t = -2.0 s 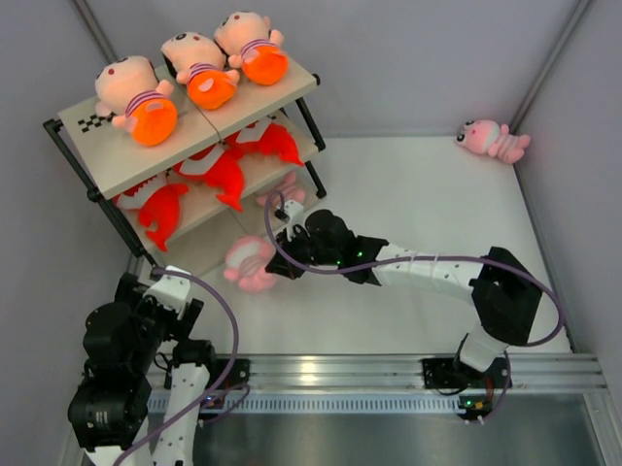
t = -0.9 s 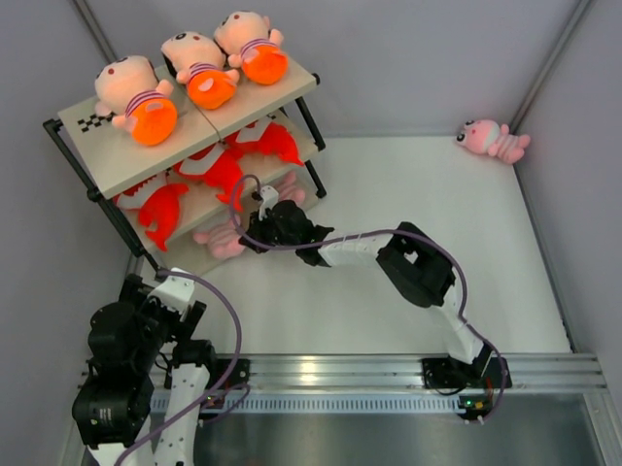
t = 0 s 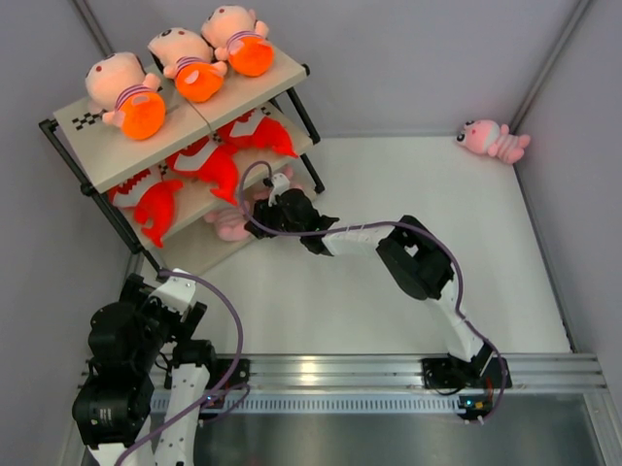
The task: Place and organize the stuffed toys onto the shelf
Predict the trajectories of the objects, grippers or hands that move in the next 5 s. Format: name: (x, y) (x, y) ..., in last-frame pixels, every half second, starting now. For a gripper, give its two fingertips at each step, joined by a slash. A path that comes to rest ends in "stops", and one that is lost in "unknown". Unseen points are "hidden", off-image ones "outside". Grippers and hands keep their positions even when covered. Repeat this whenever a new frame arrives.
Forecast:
pink striped plush toy: (492, 141) (492, 141) (492, 141) (492, 141) (491, 141) (482, 135) (476, 150) (426, 172) (361, 207) (311, 259) (294, 267)
robot's left gripper: (147, 288)/(188, 305) (148, 288)/(188, 305) (149, 287)/(190, 305) (157, 285)/(195, 306) (166, 285)/(203, 309) (170, 283)/(205, 307) (166, 284)/(201, 306) (179, 268)/(208, 287) (211, 232)/(233, 263) (243, 229)/(261, 262) (268, 256)/(282, 290)
robot's right gripper: (247, 227)/(256, 223) (272, 216)/(289, 208) (452, 143)/(472, 154) (483, 154)/(499, 169) (503, 142)/(519, 161) (507, 143)/(513, 150) (500, 166)/(500, 167) (460, 167)/(460, 168) (394, 197)/(395, 197) (339, 245)/(340, 245) (315, 252)/(316, 252)

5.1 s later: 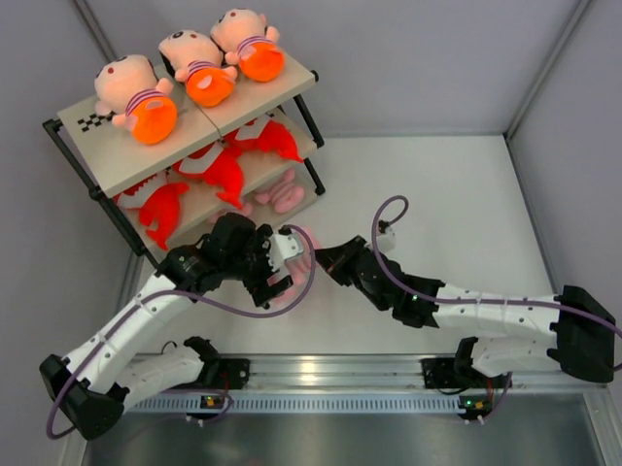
pink striped plush toy: (292, 268) (289, 269) (279, 276) (272, 289) (267, 294) (256, 286) (228, 283) (213, 257) (198, 248) (193, 249) (192, 250)
robot's left gripper: (269, 258)/(282, 292) (277, 277)/(278, 278) (266, 281)/(266, 282) (256, 298)/(256, 298) (254, 299)/(254, 299) (221, 253)/(234, 287) (149, 231)/(187, 260) (131, 242)/(174, 266) (125, 245)/(170, 267) stops
robot's right gripper: (314, 252)/(314, 252) (311, 258)/(311, 258) (305, 261)/(322, 267) (303, 274)/(320, 261) (286, 285)/(292, 277) (278, 278)/(279, 278) (250, 279)/(251, 279) (230, 254)/(231, 254) (210, 248)/(211, 248) (201, 250)/(213, 252) (203, 257)/(234, 256)

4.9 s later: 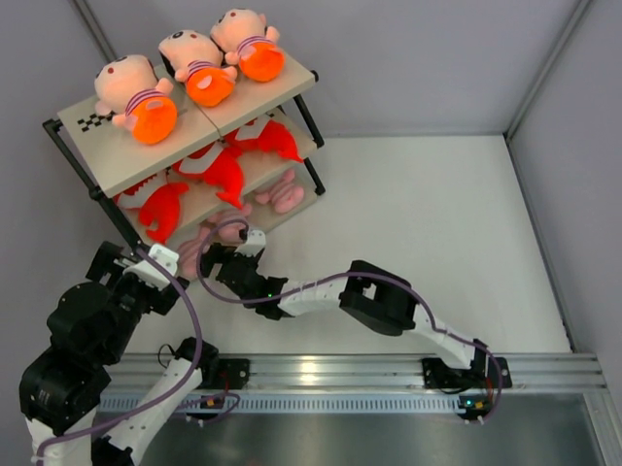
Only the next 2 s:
robot's left gripper: (123, 248)/(169, 270) (119, 259)/(165, 279) (132, 285)/(173, 302) (140, 303)/(179, 316) (138, 305)/(178, 309)
robot's right gripper: (200, 256)/(231, 257) (238, 257)/(271, 250) (332, 254)/(366, 251) (382, 247)/(417, 251) (401, 242)/(437, 250)

